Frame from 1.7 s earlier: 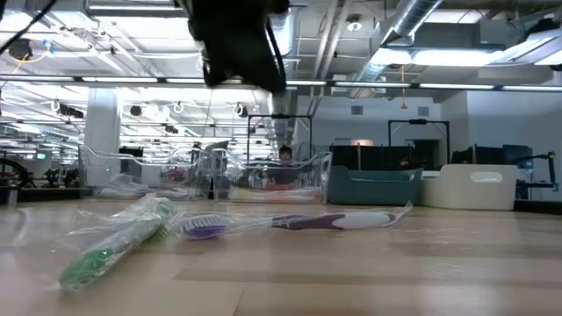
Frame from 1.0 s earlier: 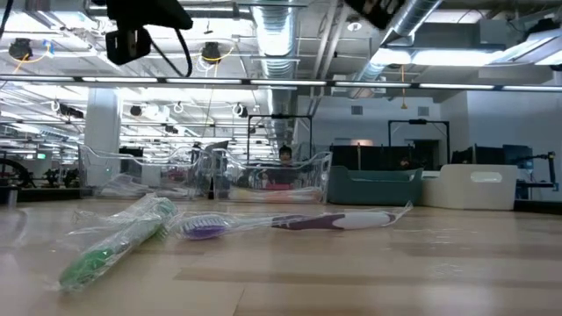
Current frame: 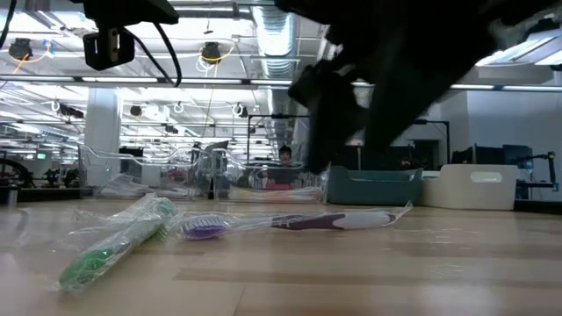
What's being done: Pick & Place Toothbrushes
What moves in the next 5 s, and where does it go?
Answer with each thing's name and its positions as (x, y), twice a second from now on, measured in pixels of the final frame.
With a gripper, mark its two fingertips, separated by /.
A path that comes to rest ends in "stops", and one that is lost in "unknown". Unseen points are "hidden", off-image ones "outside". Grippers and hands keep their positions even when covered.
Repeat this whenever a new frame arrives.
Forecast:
purple toothbrush in clear wrapper: (290, 222) (290, 222) (290, 222) (290, 222) (288, 218) (277, 161) (290, 101) (292, 75) (282, 71) (272, 67) (266, 54)
robot's left gripper: (177, 19)/(177, 19) (187, 24)/(188, 24) (200, 34)/(200, 34) (205, 36)/(205, 36) (209, 20)/(209, 19) outside outside (246, 15)/(246, 15) (265, 55)/(258, 44) (266, 63)/(260, 52) (265, 62)/(260, 51)
robot's right gripper: (374, 150)/(319, 170) (367, 201)/(324, 194) (384, 221)/(338, 209) (374, 235)/(343, 224) (363, 242)/(361, 241) (346, 181)/(346, 181) (328, 79)/(329, 80) (330, 77)/(330, 78) (317, 82)/(317, 82) (313, 80)/(313, 80) (300, 52)/(300, 53)

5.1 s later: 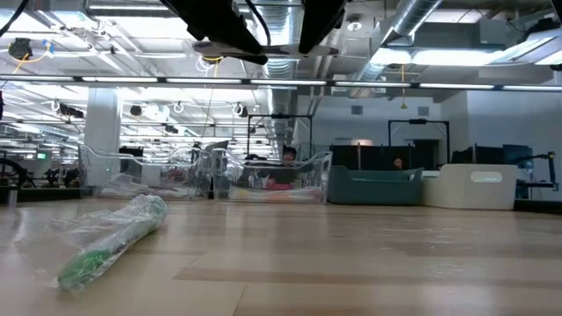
purple toothbrush in clear wrapper: (265, 50) (265, 51) (265, 51) (263, 51) (249, 64) (229, 85) (196, 91) (169, 123) (153, 150) (152, 167) (151, 183)
robot's left gripper: (265, 62)/(260, 51) (264, 61)/(261, 54) (264, 60)/(261, 55) (263, 58)/(262, 57) (253, 71)/(252, 70) (237, 97)/(237, 97) (202, 98)/(202, 98) (175, 130)/(176, 130) (155, 162)/(155, 162) (160, 172)/(161, 172) (159, 173)/(163, 174)
robot's right gripper: (303, 54)/(303, 55) (304, 58)/(304, 58) (303, 57)/(303, 58) (303, 57)/(303, 58) (286, 49)/(288, 54) (284, 32)/(288, 44) (304, 27)/(307, 42) (301, 22)/(304, 38) (296, 21)/(302, 38) (288, 22)/(297, 39) (290, 23)/(298, 40)

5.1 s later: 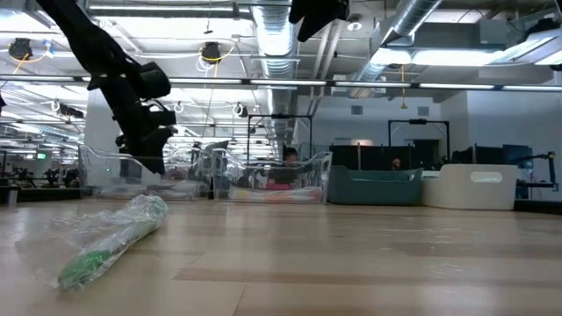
robot's left gripper: (157, 173)/(164, 173) (172, 129)/(182, 126) (190, 87)/(195, 72) (141, 13)/outside outside outside outside outside outside outside (4, 211)/(4, 211)
robot's right gripper: (292, 24)/(300, 40) (295, 25)/(302, 41) (289, 11)/(300, 32) outside outside outside outside (62, 9)/(62, 9) (137, 49)/(137, 49) outside outside

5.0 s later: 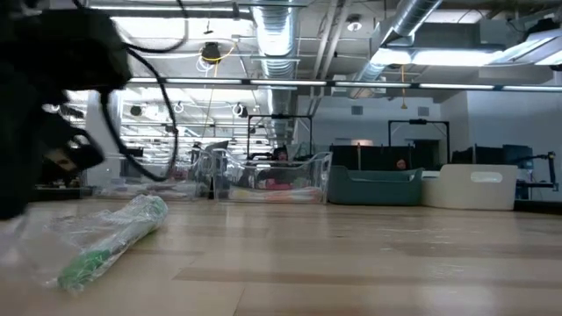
green toothbrush in clear wrapper: (115, 241) (227, 232) (277, 221) (318, 212) stops
orange toothbrush in clear wrapper: hidden (151, 223) (195, 216) (230, 211) stops
robot's left gripper: (4, 211)/(4, 211) (160, 228)/(160, 228) (290, 218)/(290, 218) (299, 43)/(299, 43) outside (185, 12)/(185, 12) (217, 153)/(217, 153) (227, 141)/(227, 140) (243, 172)/(232, 169) (247, 192)/(236, 194) (252, 191)/(244, 193)

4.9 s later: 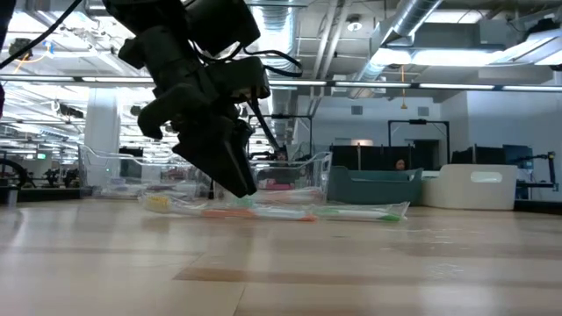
orange toothbrush in clear wrapper: (230, 211) (230, 211) (230, 210) (223, 209) (218, 169) (236, 118) (256, 138) (277, 158) (277, 169) (278, 181) (279, 192)
robot's left gripper: (252, 191)/(245, 193) (247, 197)/(238, 199) (241, 219)/(231, 222) (231, 225)/(229, 225) (235, 167)/(235, 167) (255, 90)/(255, 90) (275, 92)/(275, 92) (283, 153)/(283, 153) (283, 175)/(283, 175) (280, 173)/(283, 173) (283, 104)/(289, 99)

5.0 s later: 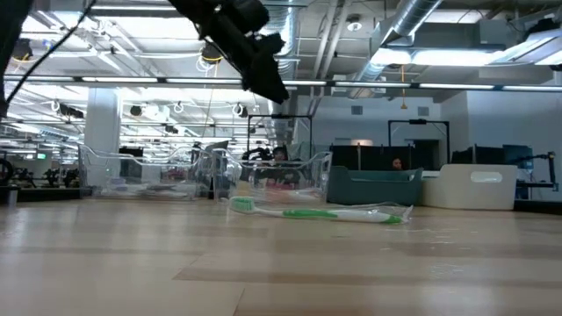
green toothbrush in clear wrapper: (318, 212) (318, 212) (318, 212) (318, 212) (318, 212) (318, 212) (318, 212) (318, 212) (313, 212) (304, 210) (296, 208)
robot's left gripper: (283, 104)/(289, 99) (243, 81)/(247, 70) (220, 31)/(219, 9) (213, 5)/outside stops
robot's right gripper: outside outside (317, 46)/(322, 55) (379, 139)/(380, 139) (379, 199)/(379, 199) (374, 202)/(374, 202) (381, 203)/(381, 203) (395, 211)/(395, 211) (400, 223)/(400, 223) (371, 218)/(371, 218) (343, 213)/(343, 213)

